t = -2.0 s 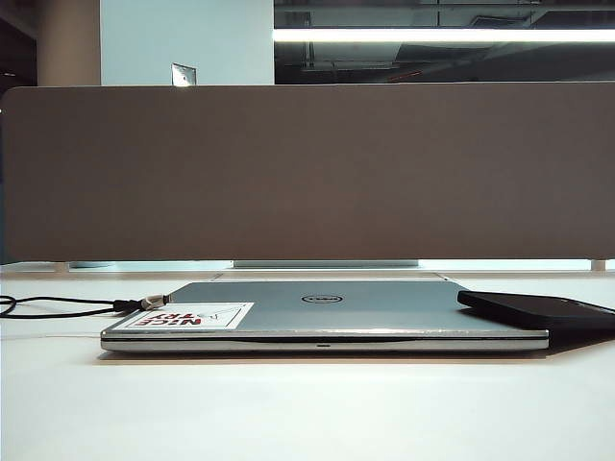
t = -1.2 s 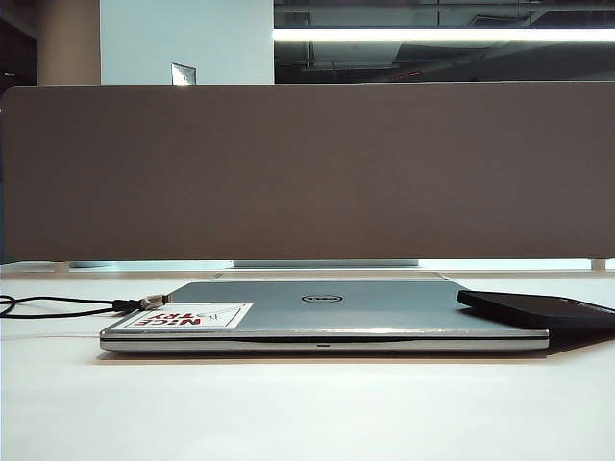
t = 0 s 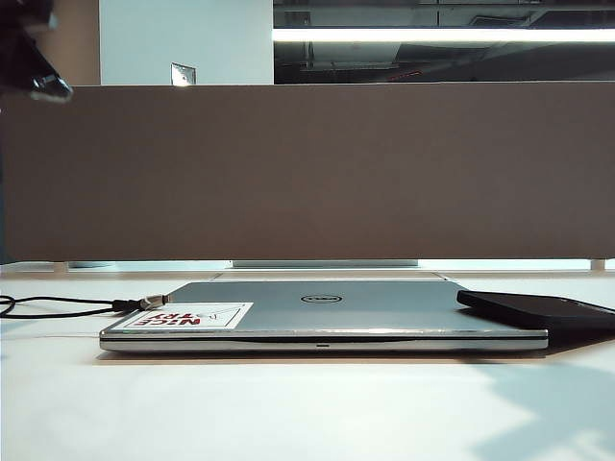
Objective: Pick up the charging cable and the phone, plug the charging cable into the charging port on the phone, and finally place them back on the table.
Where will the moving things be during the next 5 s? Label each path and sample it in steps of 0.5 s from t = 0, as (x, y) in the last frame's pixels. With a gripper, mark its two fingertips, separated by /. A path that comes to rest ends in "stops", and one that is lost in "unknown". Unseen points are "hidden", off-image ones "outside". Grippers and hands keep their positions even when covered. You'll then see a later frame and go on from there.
black charging cable: (81, 310) (81, 310) (81, 310) (81, 310) (81, 310) (80, 310) (77, 307) (69, 292) (62, 244) (60, 242) (69, 252)
robot's left gripper: (60, 94)/(65, 94) (98, 184)/(102, 186) (109, 252)/(119, 283) (113, 255)/(118, 288) (121, 282)/(124, 317) (127, 297)/(131, 332) (131, 320)/(132, 328) (110, 283)/(113, 287) (98, 196)/(104, 195) (127, 195)/(133, 193) (145, 210)/(151, 208)
robot's right gripper: outside outside outside outside outside outside outside outside outside outside (606, 54)/(606, 54)

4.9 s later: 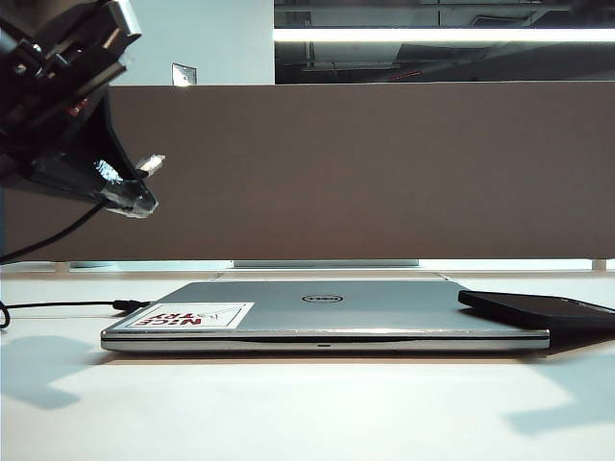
black charging cable: (69, 250) (70, 259) stops
black smartphone: (544, 311) (544, 311) (544, 311) (543, 311) (541, 310) (539, 308) (532, 302) (523, 294) (521, 293) (518, 290) (515, 286)
robot's left gripper: (145, 208)/(151, 206) (147, 226)/(153, 225) (145, 233)/(151, 232) (145, 233)/(151, 231) (147, 231)/(152, 230) stops
robot's right gripper: (584, 11)/(585, 12) outside (580, 186)/outside (569, 255)/outside (538, 268)/(601, 349) (526, 267)/(582, 344) (529, 271)/(575, 333) (537, 281)/(567, 323) (541, 285)/(567, 320) (547, 291)/(563, 313) (553, 299)/(557, 304)

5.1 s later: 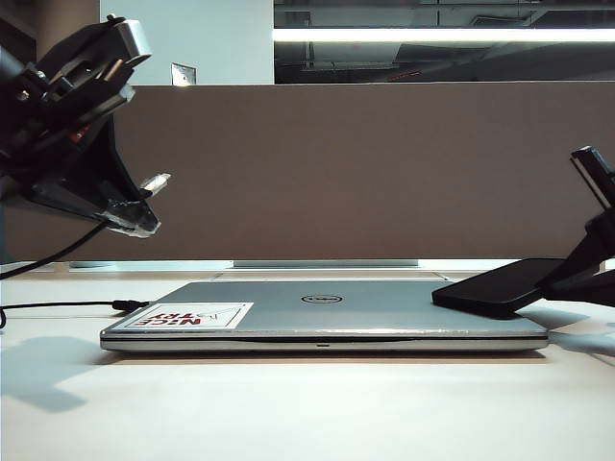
black smartphone: (514, 285) (513, 276) (513, 268) (520, 258) (527, 236) (552, 223) (595, 225) (612, 256) (613, 294) (613, 321) (613, 321)
robot's right gripper: (553, 299)/(557, 305) (549, 287)/(553, 292) (548, 280)/(552, 286) (556, 255)/(560, 260) (564, 220)/(569, 225) (590, 192)/(597, 196) outside outside outside outside outside

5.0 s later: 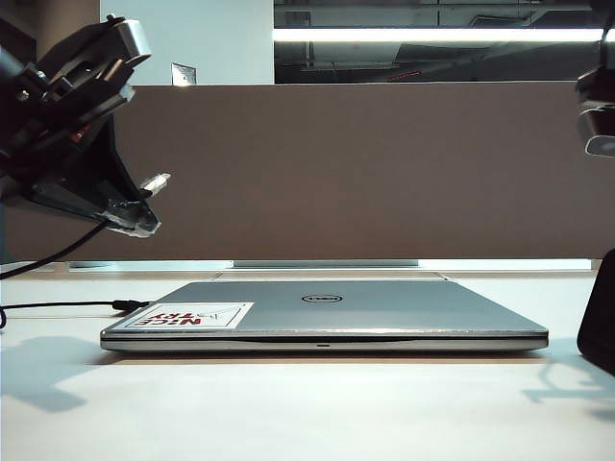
black charging cable: (71, 260) (71, 260) (71, 260) (72, 263) (86, 293) (105, 323) (128, 334) (135, 342) stops
black smartphone: (613, 321) (613, 320) (613, 319) (612, 312) (522, 219) (398, 155) (353, 171) (336, 196) (329, 201) (330, 207) (332, 211)
robot's left gripper: (148, 228)/(154, 226) (148, 228)/(154, 226) (148, 228)/(154, 226) (146, 232)/(152, 230) (177, 278)/(183, 276) (227, 331)/(234, 328) (297, 296)/(305, 290) (315, 299)/(322, 293) (315, 303)/(323, 297) (316, 300)/(324, 294) (318, 296)/(326, 290)
robot's right gripper: outside outside outside outside (482, 198)/(487, 201) (374, 151)/(378, 156) (348, 161)/(351, 167) (340, 194)/(342, 200) (329, 189)/(331, 195) (329, 197)/(330, 203) (329, 205)/(331, 210)

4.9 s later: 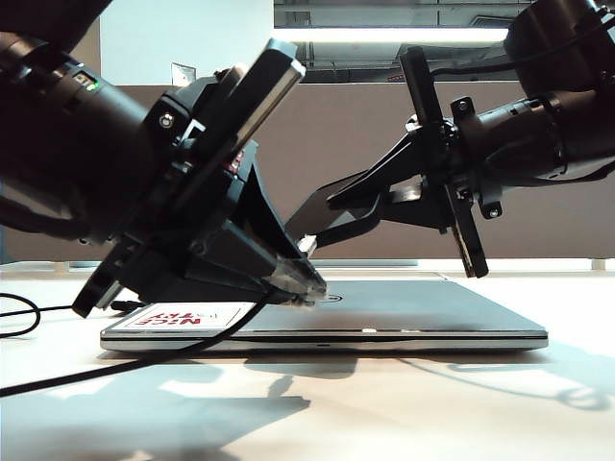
black charging cable: (137, 341) (138, 339) (139, 337) (140, 334) (141, 333) (141, 333) (141, 333) (141, 334) (142, 335) (149, 333) (168, 324)
black smartphone: (332, 211) (331, 212) (331, 208) (331, 202) (331, 198) (332, 198) (332, 197) (331, 195) (331, 194) (349, 193) (399, 184)
robot's left gripper: (316, 299)/(324, 293) (318, 295)/(326, 289) (318, 295)/(326, 289) (323, 286)/(330, 279) (324, 285)/(332, 278) (325, 285)/(332, 278) (326, 281)/(333, 274) (326, 280)/(334, 274) (327, 280)/(334, 273) (306, 285)/(371, 223) (318, 176)/(342, 145)
robot's right gripper: (330, 203)/(332, 209) (330, 204)/(332, 210) (328, 200)/(330, 206) (327, 195)/(329, 201) (326, 189)/(328, 195) (327, 189)/(329, 195) (332, 189)/(334, 195) (321, 187)/(323, 193) (320, 188)/(322, 194) (317, 190)/(319, 197) (394, 173)/(396, 178)

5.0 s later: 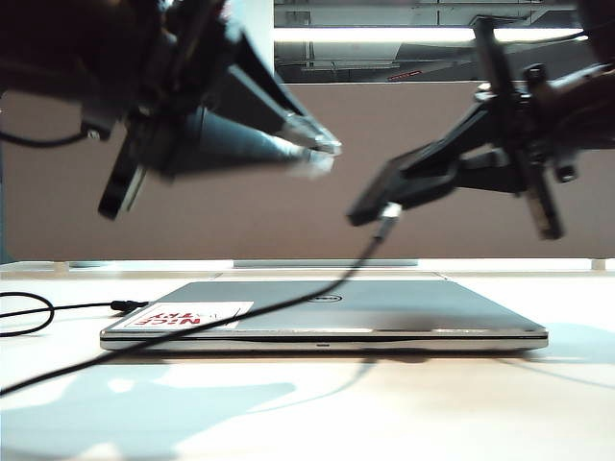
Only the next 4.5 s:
black charging cable: (169, 324) (221, 358) (250, 377) (263, 385) stops
black smartphone: (402, 183) (520, 191) (561, 233) (555, 276) (558, 297) (564, 319) stops
robot's left gripper: (323, 163)/(336, 145) (275, 84)/(280, 79) (243, 62)/(247, 57) (232, 73)/(237, 69) (232, 73)/(237, 69) (232, 73)/(237, 69) (193, 117)/(199, 114) (147, 192)/(152, 189) (144, 214)/(149, 213) (171, 78)/(175, 75)
robot's right gripper: (401, 174)/(403, 179) (524, 188)/(528, 192) (555, 220)/(559, 224) (558, 276)/(562, 279) (546, 288)/(564, 303) (573, 248)/(601, 260) (600, 87)/(601, 87) outside outside outside

